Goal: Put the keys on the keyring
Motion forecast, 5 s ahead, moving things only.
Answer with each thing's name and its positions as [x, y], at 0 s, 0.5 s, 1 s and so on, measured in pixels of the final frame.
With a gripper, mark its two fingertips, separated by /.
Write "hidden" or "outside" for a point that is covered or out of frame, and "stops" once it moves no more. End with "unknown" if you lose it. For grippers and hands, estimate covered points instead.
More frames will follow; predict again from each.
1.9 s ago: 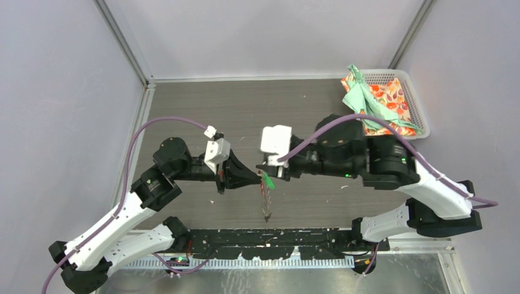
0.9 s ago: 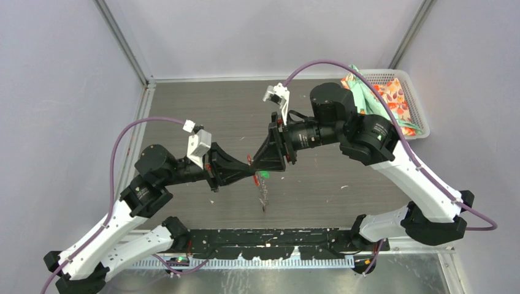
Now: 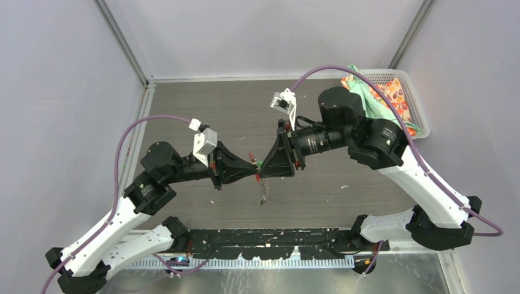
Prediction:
metal keyring holder with red handle: [259, 174] [260, 175] [261, 176] [261, 179] [261, 182] [258, 178] [262, 186] [259, 188] [258, 189] [260, 190] [263, 186]
key with green tag: [259, 165] [261, 166] [261, 163] hidden [257, 159] hidden [267, 184] hidden hidden hidden [256, 172]
key with black tag: [262, 201] [264, 202] [266, 205] [261, 206] [258, 208] [261, 205] [267, 212] [262, 213] [258, 216] [266, 220] [280, 211]
robot's left gripper: [257, 168]/[257, 168] [257, 168]/[257, 168] [257, 168]/[257, 169] [257, 169]/[257, 169] [257, 169]/[257, 170] [253, 164]/[254, 174] [246, 163]/[246, 174] [253, 171]/[252, 180] [254, 179]/[253, 182] stops
robot's right gripper: [259, 174]/[261, 167] [262, 179]/[264, 173] [260, 174]/[262, 167] [256, 169]/[258, 164] [256, 166]/[256, 166] [258, 167]/[258, 167] [261, 176]/[261, 176] [259, 180]/[259, 180] [258, 180]/[258, 180] [259, 179]/[259, 179] [260, 172]/[260, 172]

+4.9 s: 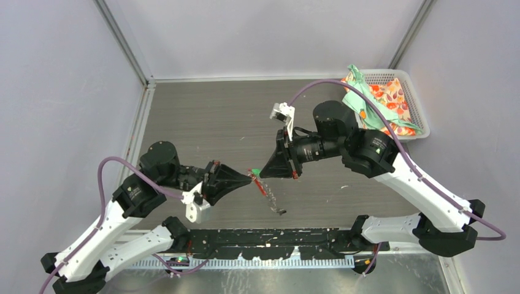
key with green tag: [256, 172] [260, 168] [258, 167] [262, 168] hidden hidden hidden hidden hidden hidden [263, 163]
key with black tag: [280, 212] [276, 207] [265, 203] [269, 203] [266, 212] [263, 209] [260, 206] [257, 204] [257, 207] [258, 207] [260, 203]
robot's left gripper: [252, 181]/[251, 182] [254, 169]/[254, 179] [261, 165]/[261, 172] [258, 164]/[258, 169] [262, 171]/[261, 179] [262, 172]/[262, 172] stops
robot's right gripper: [261, 173]/[261, 173] [266, 167]/[266, 167] [261, 164]/[261, 164] [265, 166]/[265, 166] [265, 169]/[265, 169] [264, 170]/[264, 170] [269, 167]/[270, 159] [261, 171]/[262, 163] [259, 172]/[259, 168] stops

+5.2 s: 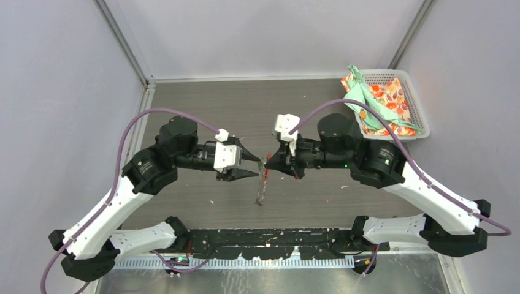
metal keyring holder with red handle: [264, 175] [258, 175] [256, 178] [256, 179] [260, 165] [259, 163] [261, 168] [262, 174] [262, 178] stops
key with green tag: [263, 163] [258, 165] [256, 162] [256, 159] [257, 161] [254, 156] [254, 156] hidden hidden hidden hidden
key with black tag: [260, 202] [254, 205] [252, 202] [253, 202] [268, 190] [259, 187] [254, 194] [256, 200] [254, 199] [248, 198] [255, 196]
robot's left gripper: [260, 161]/[259, 174] [256, 156]/[255, 168] [252, 162]/[252, 163] [253, 164]/[253, 165] [257, 161]/[256, 172] [251, 150]/[253, 161] [260, 155]/[260, 158] [256, 161]/[256, 162] [260, 166]/[260, 166] stops
robot's right gripper: [266, 164]/[266, 164] [260, 164]/[260, 164] [256, 165]/[256, 165] [256, 164]/[256, 164] [259, 150]/[259, 150] [262, 150]/[262, 150] [261, 155]/[261, 155] [261, 163]/[264, 151] [261, 171]/[263, 162] [261, 171]/[262, 164] [258, 167]/[258, 167]

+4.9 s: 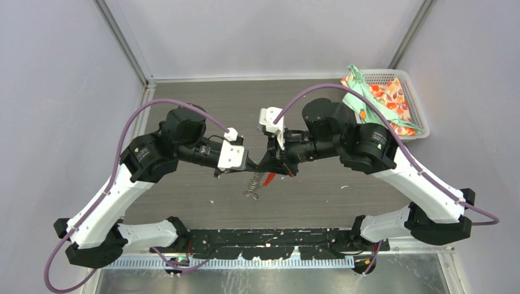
metal keyring holder with red handle: [261, 179] [262, 177] [256, 174] [259, 172] [258, 175] [258, 176] [257, 175] [265, 184] [281, 198] [299, 190] [301, 189]
key with green tag: hidden hidden [250, 171] [253, 170] [252, 172] [253, 174] [251, 172] [255, 176] [271, 186] hidden hidden
key with black tag: [254, 196] [261, 199] [257, 202] [266, 197] [259, 202] [256, 206] [261, 205] [261, 210] [252, 218] hidden hidden
robot's left gripper: [259, 169]/[258, 170] [260, 164]/[259, 170] [258, 163]/[258, 167] [257, 164]/[257, 165] [258, 166]/[258, 166] [258, 167]/[258, 168] [258, 167]/[258, 168] [262, 156]/[261, 167] [247, 162]/[247, 164] [247, 153]/[248, 169] [254, 153]/[254, 168]
robot's right gripper: [258, 166]/[258, 166] [262, 165]/[262, 165] [258, 160]/[258, 160] [261, 156]/[263, 148] [263, 172]/[263, 165] [260, 167]/[260, 164] [259, 165]/[259, 165] [261, 158]/[261, 158] [266, 158]/[267, 155] [298, 182]/[314, 177] [321, 179]/[335, 184]

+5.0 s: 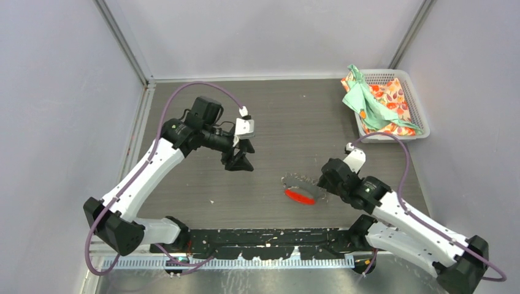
metal keyring holder with red handle: [301, 189] [301, 189] [299, 191] [292, 189] [288, 172] [276, 175] [278, 173] [282, 172] [274, 180] [276, 178] [278, 178]
key with green tag: hidden hidden [319, 184] [305, 172] [285, 160] [274, 157] [272, 161] [272, 161] [271, 168] stops
key with black tag: hidden hidden hidden hidden [293, 182] [255, 200] [278, 192] [274, 184] [255, 210] [273, 197] [270, 195]
robot's left gripper: [254, 153]/[254, 169] [251, 153]/[250, 169] [248, 157]/[247, 173] [248, 160]/[248, 175] [253, 153]/[253, 171] [267, 153]/[266, 174] [269, 152]/[269, 165] [268, 162]/[266, 178] [271, 154]/[271, 171] [272, 170]/[271, 175] [273, 172]/[269, 189]
robot's right gripper: [322, 179]/[335, 184] [319, 180]/[326, 184] [317, 179]/[317, 179] [306, 166]/[306, 166] [291, 153]/[291, 153] [279, 151]/[279, 151] [275, 156]/[275, 156] [277, 156]/[277, 156] [273, 161]/[273, 161] [269, 167]/[269, 167] [270, 166]/[270, 166]

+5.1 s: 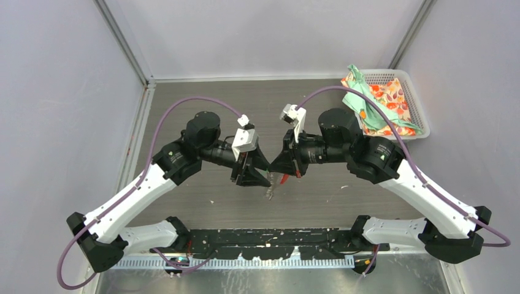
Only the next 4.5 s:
metal keyring holder with red handle: [278, 178] [279, 182] [271, 188] [271, 185] [276, 179] [277, 181] [276, 184] [274, 179] [271, 175] [270, 176]
key with green tag: [269, 171] [262, 182] [265, 184] [267, 177] [262, 180] [261, 180] [262, 178] [264, 175] [266, 168] [268, 157]
key with black tag: [269, 195] [276, 200] [253, 223] [262, 215] [276, 199] [276, 203] [271, 213] [265, 206] [264, 197] [271, 198]
robot's left gripper: [274, 172]/[271, 184] [275, 175]/[274, 177] [274, 175]/[274, 179] [272, 176]/[272, 181] [273, 173]/[272, 178] [275, 171]/[274, 176] [276, 166]/[275, 170] [277, 164]/[276, 169] [276, 163]/[276, 167] [275, 158]/[275, 161]
robot's right gripper: [270, 166]/[270, 166] [271, 169]/[271, 169] [268, 171]/[271, 167] [279, 169]/[286, 156] [282, 178]/[285, 165] [272, 173]/[273, 166] [273, 170]/[274, 164] [276, 171]/[277, 164] [274, 169]/[275, 165] [277, 163]/[277, 163]

